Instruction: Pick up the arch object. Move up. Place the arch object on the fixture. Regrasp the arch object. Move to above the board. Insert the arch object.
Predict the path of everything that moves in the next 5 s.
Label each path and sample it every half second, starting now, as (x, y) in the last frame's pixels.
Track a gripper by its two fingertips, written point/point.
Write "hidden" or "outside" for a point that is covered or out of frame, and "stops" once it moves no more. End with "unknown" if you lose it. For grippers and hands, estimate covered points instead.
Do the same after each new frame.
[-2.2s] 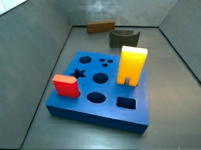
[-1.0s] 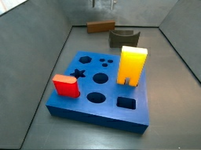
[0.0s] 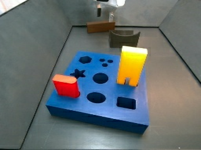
brown arch block: (101, 27) (101, 27) (101, 27) (101, 27) (101, 28) (102, 28) (102, 27) (103, 22) (103, 15) (104, 8) (107, 5)
gripper: (110, 22)/(100, 18) (112, 24)/(103, 19) (110, 30)/(104, 25) (111, 34)/(106, 29) (110, 33)/(108, 30) (111, 31)/(108, 29) (110, 31)/(108, 29) (112, 27)/(109, 24) (112, 20)/(110, 17) (113, 12)/(111, 9) (114, 2)/outside

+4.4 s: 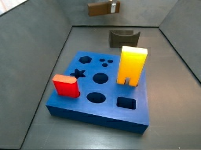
brown arch block: (104, 8) (106, 5) (109, 2) (114, 0) (121, 0) (128, 0) (130, 0) (129, 8) (126, 20) (126, 25) (126, 26)
gripper: (113, 13)/(110, 11) (114, 4)/(111, 2) outside outside outside (132, 1)/(123, 2) (131, 2)/(122, 3) (130, 10)/(121, 10) (128, 30)/(120, 30) (128, 35)/(120, 35) (133, 34)/(116, 34)

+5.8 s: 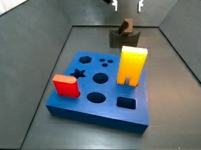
gripper: (138, 13)/(118, 13) (144, 2)/(121, 1) outside outside outside outside outside outside stops

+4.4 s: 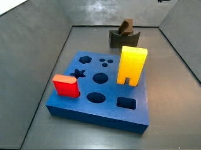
brown arch block: (126, 28) (126, 28) (126, 28) (126, 28) (126, 28) (126, 28) (124, 28) (122, 28) (119, 21) (120, 11) (120, 2)
gripper: outside outside outside outside outside (130, 11)/(108, 10) (129, 23)/(108, 22) (127, 32)/(108, 31) (124, 25)/(115, 25) (127, 11)/(117, 11) outside

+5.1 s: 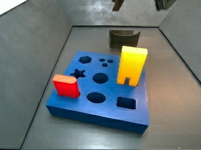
brown arch block: (120, 0) (115, 0) (110, 0) (104, 0) (96, 0) (100, 4) (113, 12) (120, 21) (121, 28) (126, 30) (135, 34)
gripper: outside outside outside outside outside outside outside (135, 3)/outside (129, 21)/(118, 16) (128, 26)/(121, 20) (139, 26)/(135, 22)

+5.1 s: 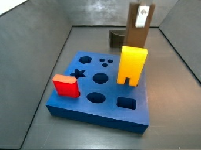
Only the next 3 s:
brown arch block: (137, 35) (139, 40) (136, 39) (136, 41) (134, 44) (130, 49) (127, 52)
blue board with shaped holes: (101, 90) (101, 90) (101, 90) (101, 90) (100, 89) (98, 87) (97, 85)
red rounded peg: (66, 86) (66, 86) (66, 86) (66, 86) (65, 85) (64, 84) (63, 82)
yellow two-pronged block: (132, 66) (132, 66) (132, 66) (132, 66) (130, 65) (128, 62) (126, 61)
gripper: (140, 29)/(136, 24) (140, 35)/(139, 30) (136, 35)/(137, 30) (136, 38)/(137, 33) (135, 36)/(136, 31) (130, 41)/(131, 36) (125, 51)/(125, 44)

